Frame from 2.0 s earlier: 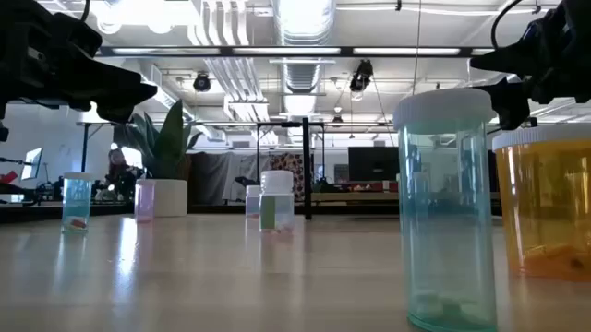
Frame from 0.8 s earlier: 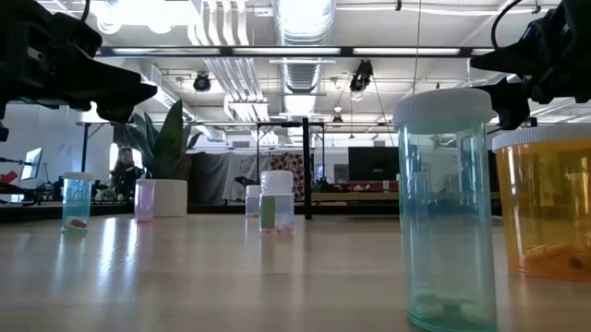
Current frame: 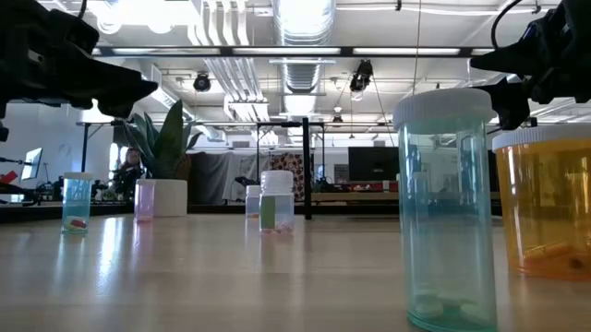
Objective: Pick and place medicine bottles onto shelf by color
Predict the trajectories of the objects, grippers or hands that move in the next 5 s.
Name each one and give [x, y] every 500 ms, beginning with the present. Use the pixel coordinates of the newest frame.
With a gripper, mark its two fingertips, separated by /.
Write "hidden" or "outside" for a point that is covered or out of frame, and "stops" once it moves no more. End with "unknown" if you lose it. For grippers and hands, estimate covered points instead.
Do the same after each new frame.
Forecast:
small white pill bottle: [256, 202] [256, 202] [256, 202] [256, 202] [256, 202] [256, 202] [240, 203] [220, 205] [202, 207] [206, 207] [207, 207]
robot's left gripper: [157, 101]/[143, 93] [157, 24]/[146, 7] [202, 86]/[201, 77] [239, 140]/[247, 140] [255, 174]/[269, 175] [248, 187]/[261, 191] [250, 185]/[256, 188] [246, 160]/[248, 161] [230, 173]/[237, 177] [216, 187]/[214, 196] [221, 192]/[209, 198]

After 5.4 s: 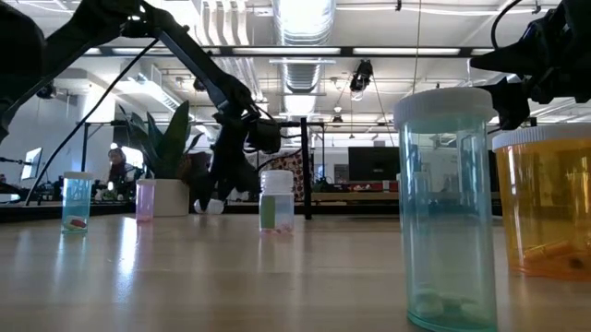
small white pill bottle: [209, 207] [212, 203] [235, 169] [303, 57] [374, 58] [408, 122] [385, 168] [381, 178] stops
robot's left gripper: [218, 203]/[203, 208] [219, 205]/[211, 209] [236, 170]/[232, 173] [292, 30]/[293, 23] [390, 66]/[397, 60] [394, 136]/[404, 135] [377, 164]/[388, 163] [375, 173]/[386, 171] [375, 175]/[388, 174] [371, 161]/[393, 158] [382, 96]/[402, 94]

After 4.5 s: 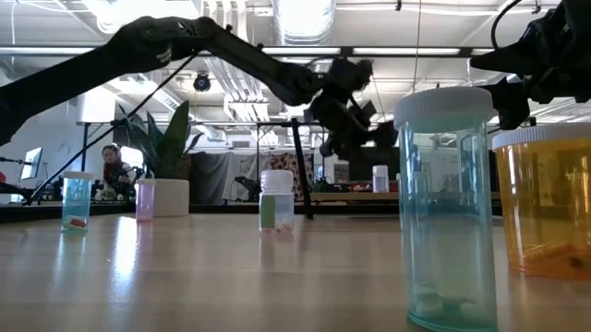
robot's left gripper: [371, 161]/[393, 158] [382, 96]/[402, 94] [307, 74]/[315, 74] [306, 94]/[312, 91] [302, 101]/[307, 99] [305, 93]/[310, 91] [301, 100]/[306, 97] [301, 100]/[305, 97] [292, 116]/[296, 114] stops
robot's right gripper: [470, 83]/[460, 105] [470, 83]/[460, 105] [470, 83]/[460, 105] [471, 90]/[458, 98] [468, 67]/[457, 91] [461, 62]/[457, 91] [476, 113]/[488, 134] [538, 137]/[545, 141] [587, 169]/[583, 165] outside/[589, 175] [581, 172]/[580, 172]

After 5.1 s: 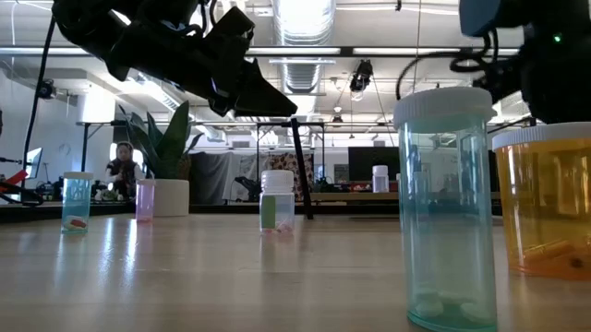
small purple pill bottle: hidden hidden [443, 157] [445, 177] [442, 180] [442, 180] [442, 180] [442, 180] [442, 180] [442, 180] hidden
robot's left gripper: [293, 113]/[297, 110] [297, 103]/[302, 99] stops
robot's right gripper: [568, 159]/[568, 160] [452, 98]/[455, 97] [443, 145]/[445, 143] [445, 166]/[448, 163] [439, 165]/[443, 162] [429, 141]/[435, 138] [423, 98]/[428, 101] [409, 50]/[405, 68] [433, 125]/[420, 133] [467, 192]/[451, 187] [414, 189]/[409, 184]

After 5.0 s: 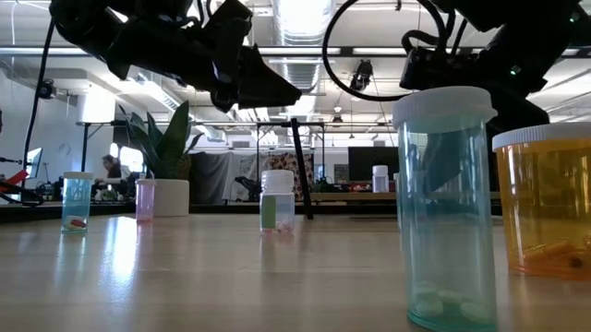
small blue pill bottle: [409, 201] [404, 200] [366, 113] [342, 151] [332, 175] [333, 180] stops
robot's right gripper: [414, 189]/[409, 184] [402, 181]/[401, 179] [365, 95]/[369, 99] [339, 138]/[344, 138] [330, 167]/[334, 167] [334, 169]/[340, 168] [335, 158]/[344, 157] [360, 114]/[366, 117] [484, 98]/[469, 114] outside outside

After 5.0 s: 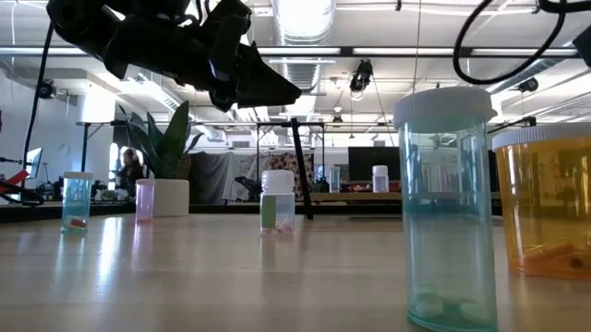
small white pill bottle: hidden hidden hidden hidden hidden [494, 94] hidden [391, 166] [385, 173] stops
robot's right gripper: outside outside outside outside outside [529, 85]/[523, 91] [418, 124]/[422, 126] [382, 159]/[386, 159] [385, 165]/[391, 165] [385, 166]/[391, 166] [384, 173]/[391, 173]

